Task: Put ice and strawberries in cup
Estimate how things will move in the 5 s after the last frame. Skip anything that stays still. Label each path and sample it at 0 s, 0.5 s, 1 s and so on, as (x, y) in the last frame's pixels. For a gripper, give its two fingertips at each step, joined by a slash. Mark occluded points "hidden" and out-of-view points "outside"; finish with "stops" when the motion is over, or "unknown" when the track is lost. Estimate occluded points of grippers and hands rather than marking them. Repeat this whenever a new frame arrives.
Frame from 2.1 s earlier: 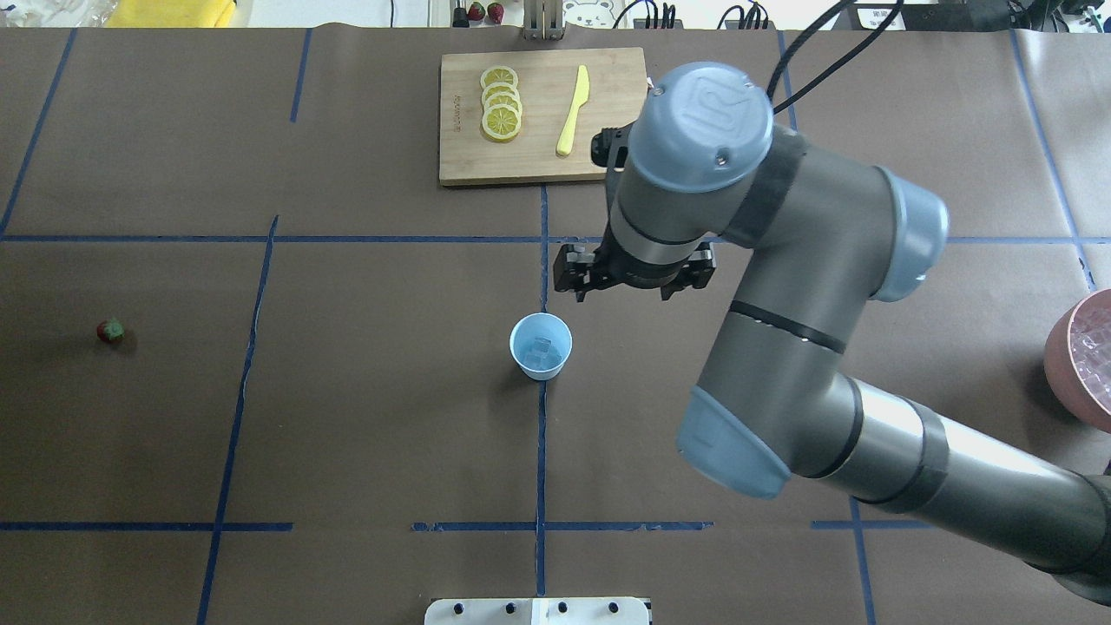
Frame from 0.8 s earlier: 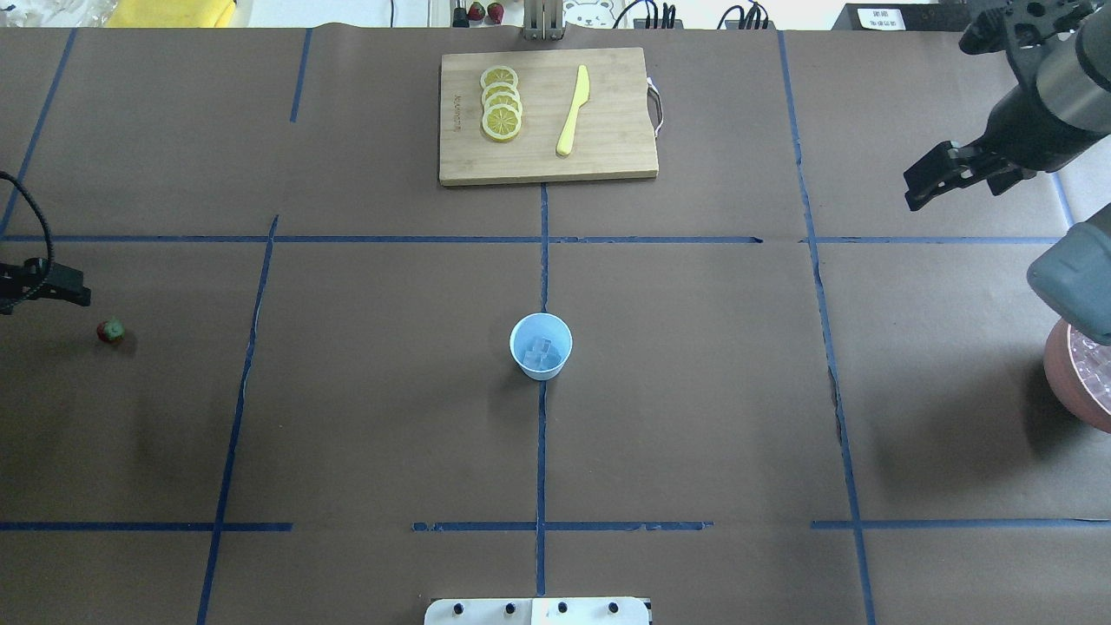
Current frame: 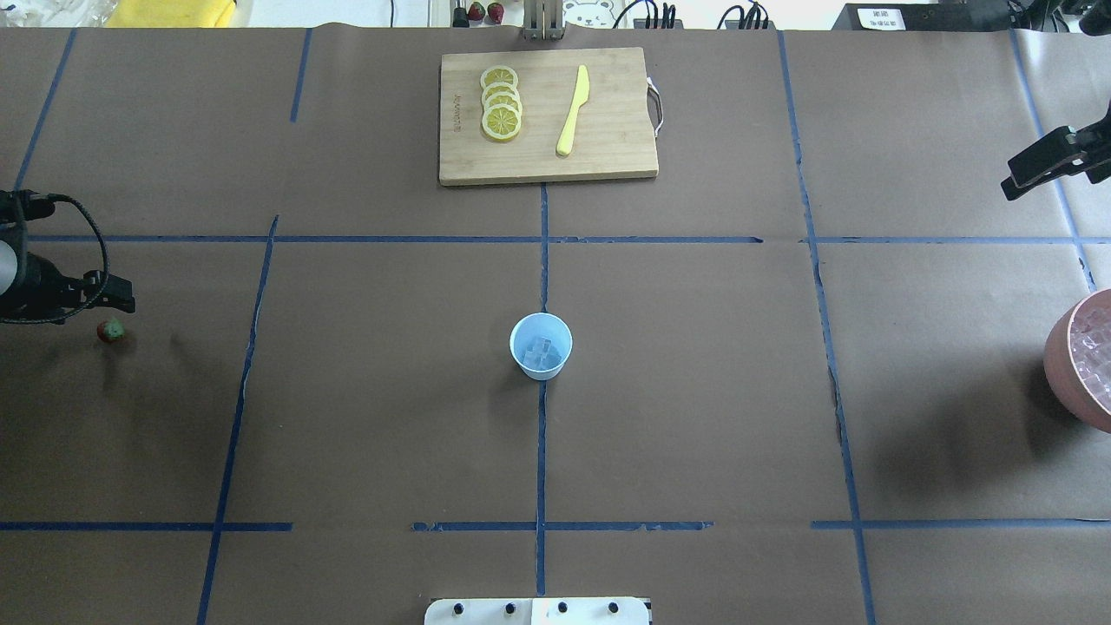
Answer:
red strawberry with green top: (111, 332) (111, 332) (111, 332) (111, 332) (119, 322) (131, 307) (142, 293) (233, 292) (364, 297) (477, 317) (529, 330)
robot's left gripper: (64, 316)/(130, 306) (61, 321)/(127, 311) (65, 325)/(131, 315) (72, 331)/(136, 322) (85, 337)/(137, 328) (97, 336)/(121, 331) (110, 313)/(135, 307) (233, 264)/(258, 256) (363, 296)/(388, 285) (471, 332)/(495, 322) (522, 339)/(545, 329)
robot's right gripper: (1009, 192)/(1086, 176) (1011, 191)/(1089, 175) (1013, 193)/(1090, 177) (1014, 192)/(1091, 177) (1014, 192)/(1091, 177) (1014, 192)/(1092, 177) (1052, 198)/outside outside outside outside outside

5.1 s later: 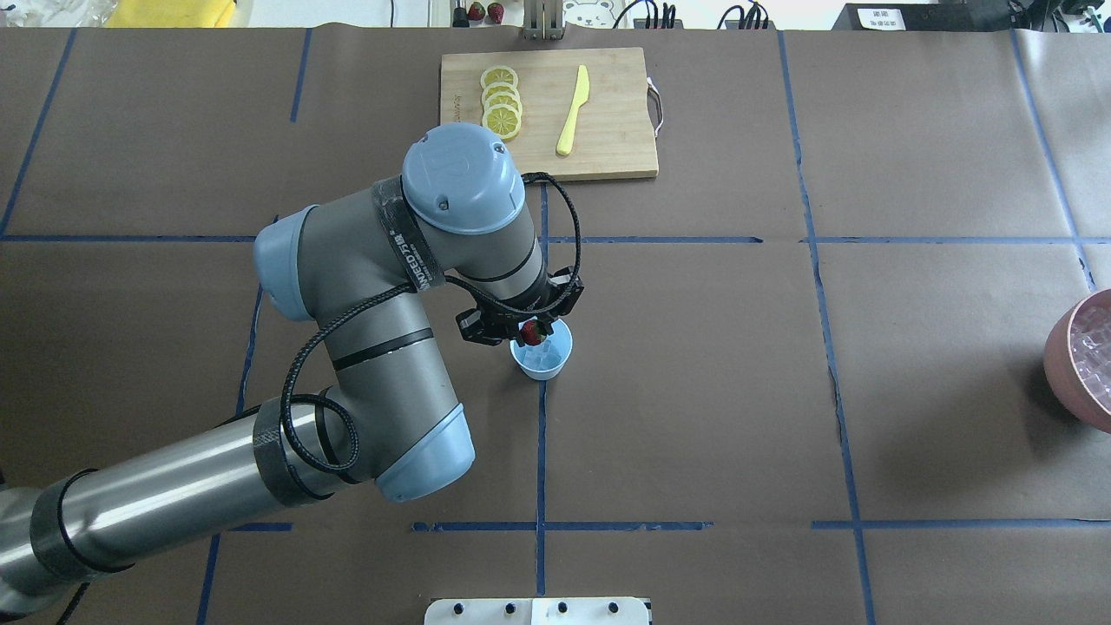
red strawberry with green top: (533, 332) (538, 341) (540, 361) stops
robot's left gripper: (523, 340)/(546, 330) (524, 341)/(551, 330) (504, 342)/(571, 315) (461, 320)/(530, 297) (319, 272)/(396, 263) (143, 211)/(225, 216) outside/(9, 211) outside outside outside outside

